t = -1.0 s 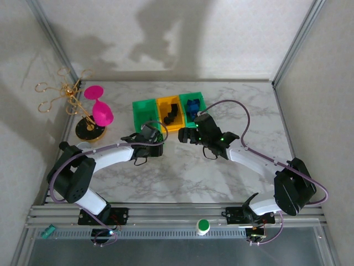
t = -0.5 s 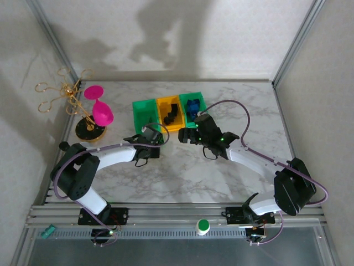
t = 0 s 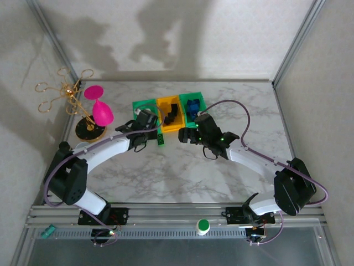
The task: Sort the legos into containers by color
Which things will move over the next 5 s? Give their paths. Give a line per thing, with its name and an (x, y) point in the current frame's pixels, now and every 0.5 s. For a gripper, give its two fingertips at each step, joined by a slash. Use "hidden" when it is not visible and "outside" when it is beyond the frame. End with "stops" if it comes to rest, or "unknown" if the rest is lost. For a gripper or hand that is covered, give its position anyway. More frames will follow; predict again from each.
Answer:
robot's left gripper: (147, 130)/(153, 129) (143, 112)/(148, 111) (144, 113)/(151, 111) (141, 111)/(150, 109) (149, 132)/(160, 130) (154, 142)/(166, 140) (158, 140)/(166, 139) (159, 140)/(164, 139) (150, 121)/(157, 120) (146, 114)/(152, 112) (142, 113)/(151, 110)
robot's right gripper: (182, 133)/(201, 134) (178, 130)/(196, 131) (177, 131)/(195, 131) (176, 131)/(194, 131) (177, 137)/(194, 138) (178, 134)/(194, 135) (180, 133)/(197, 134) (180, 133)/(197, 134) (178, 130)/(194, 131) stops

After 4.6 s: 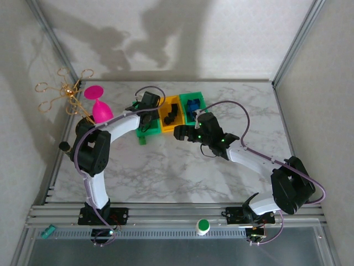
robot's left gripper: (145, 113)/(152, 112) (142, 112)/(152, 109) (137, 110)/(149, 106) (136, 138)/(148, 135) (138, 144)/(148, 142) (138, 142)/(146, 140) (141, 140)/(147, 139) (144, 124)/(151, 123) (145, 120)/(151, 119) (145, 117)/(152, 116) (138, 111)/(148, 109)
robot's right gripper: (176, 130)/(193, 131) (176, 130)/(193, 131) (175, 132)/(191, 132) (170, 136)/(186, 135) (170, 136)/(186, 135) (171, 136)/(187, 135) (171, 136)/(188, 135) (172, 136)/(188, 135) (172, 135)/(189, 134) (173, 135)/(189, 134) (194, 121)/(212, 125)

